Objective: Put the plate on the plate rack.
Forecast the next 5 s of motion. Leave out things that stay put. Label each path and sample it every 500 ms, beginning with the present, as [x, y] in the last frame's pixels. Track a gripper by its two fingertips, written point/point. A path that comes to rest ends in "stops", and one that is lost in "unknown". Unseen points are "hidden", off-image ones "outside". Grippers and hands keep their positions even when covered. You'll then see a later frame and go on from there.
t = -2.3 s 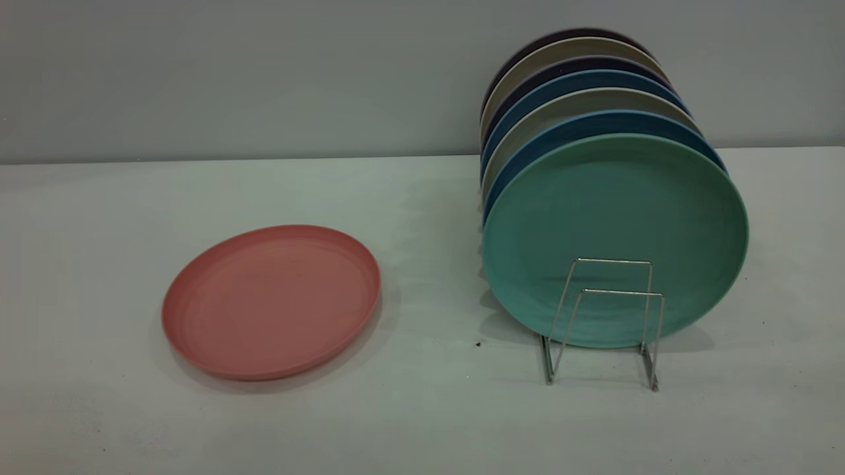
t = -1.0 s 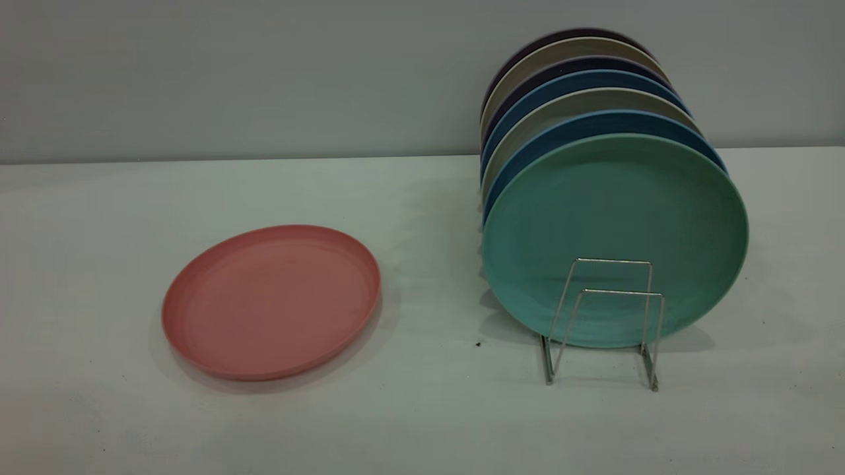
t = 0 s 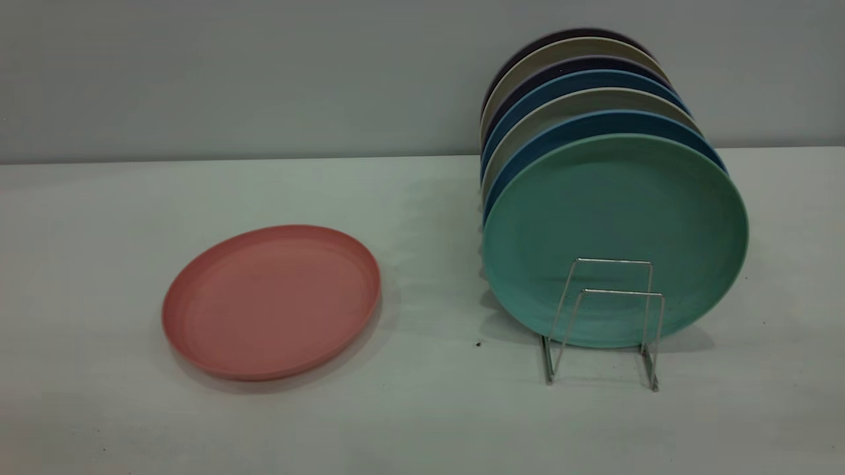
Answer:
robot's left gripper: outside outside [35, 231]/[72, 218] [83, 251]/[108, 233] [88, 280]/[114, 264] [119, 316]/[146, 303] [128, 315]/[156, 301] [144, 309]/[170, 292] [168, 306]/[196, 292] [174, 324]/[199, 311] [189, 322]/[191, 321]

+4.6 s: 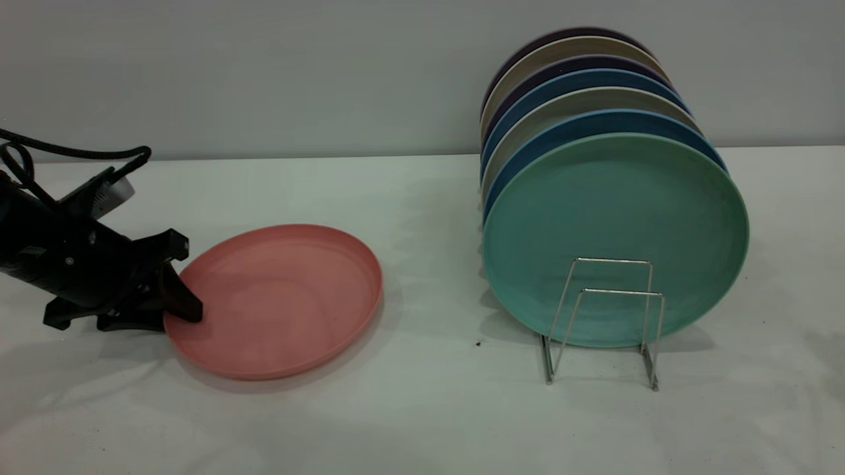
pink plate: [273, 302] [273, 297] [304, 249] [343, 191] [430, 195] [489, 209] [502, 208] [532, 218] [562, 223] [574, 222] [579, 231]
robot's left gripper: [179, 324]/[200, 313] [188, 311]/[189, 311] [167, 237]/[168, 236] [203, 163]/[204, 163] [324, 173]/[325, 172] [368, 182]/[369, 181] [374, 181]/[376, 181] [392, 186]/[393, 186] [421, 192]/[422, 192] [427, 193]/[428, 193] [427, 185]/[449, 177]
robot's right gripper: outside outside outside outside [824, 137]/[840, 153] [733, 184]/[750, 196] [671, 224]/[701, 242] [660, 187]/[693, 208] [646, 203]/[670, 221] [657, 207]/[663, 211] [659, 211]/[666, 214]

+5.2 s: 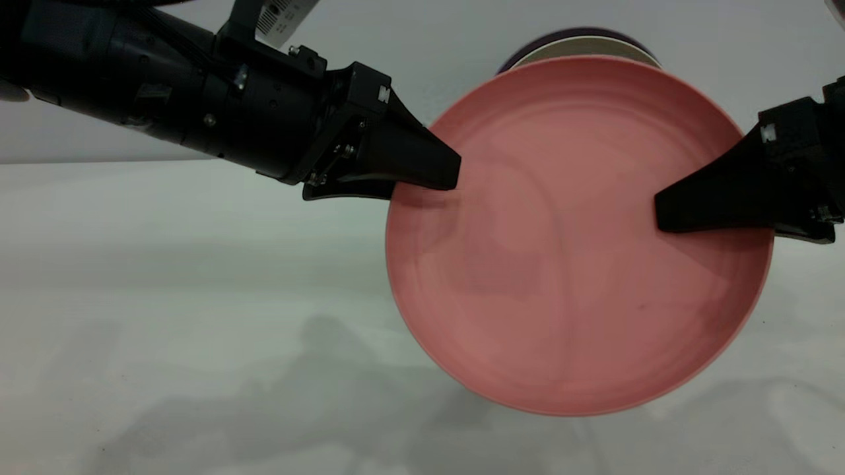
pink plate: [580, 236] [617, 286] [615, 274] [639, 260] [673, 240] [706, 219] [701, 173] [688, 128] [682, 127] [671, 138] [660, 155]
robot's left gripper: [425, 186]/[458, 174] [409, 101]/[446, 82] [395, 96]/[433, 77] [388, 103]/[426, 90] [365, 105]/[405, 97] stops
robot's right gripper: [663, 213]/[670, 216] [692, 254]/[699, 255] [691, 245]/[698, 246] [709, 230]/[717, 230] [723, 212]/[729, 208] [771, 164]/[775, 154] [755, 130]/[756, 118] [724, 42]/[725, 29] [713, 53]/[713, 41] [694, 66]/[695, 54] [682, 84]/[683, 72]

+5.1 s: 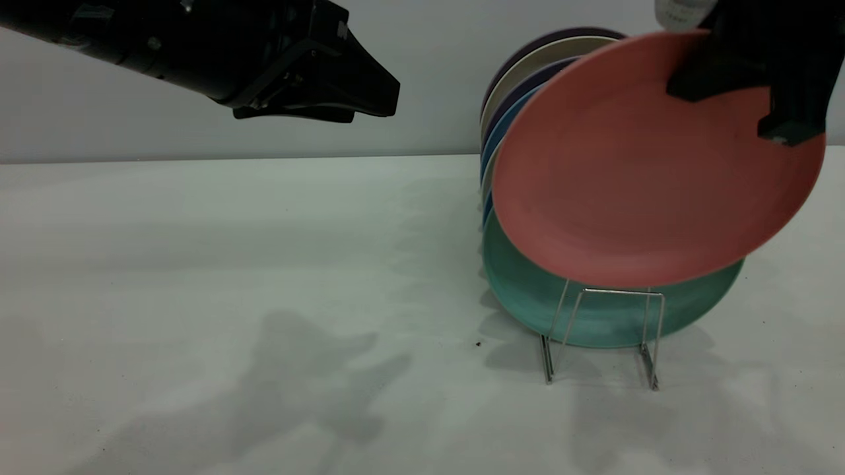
pink plate: [659, 158] [653, 177] [639, 196] [624, 214] [616, 235] [621, 257] [625, 270] stops
robot's left gripper: [359, 106]/[399, 98] [360, 106]/[400, 98] [361, 106]/[401, 98] [361, 106]/[401, 98] [361, 106]/[401, 98] [361, 106]/[401, 98] [344, 63]/[385, 57] outside outside outside outside
robot's right gripper: [680, 90]/[681, 79] [673, 114]/[673, 103] [666, 130]/[667, 119] [632, 159]/[632, 149] [630, 161]/[630, 149] [640, 196]/[639, 157] [683, 68]/[693, 23] outside outside outside outside

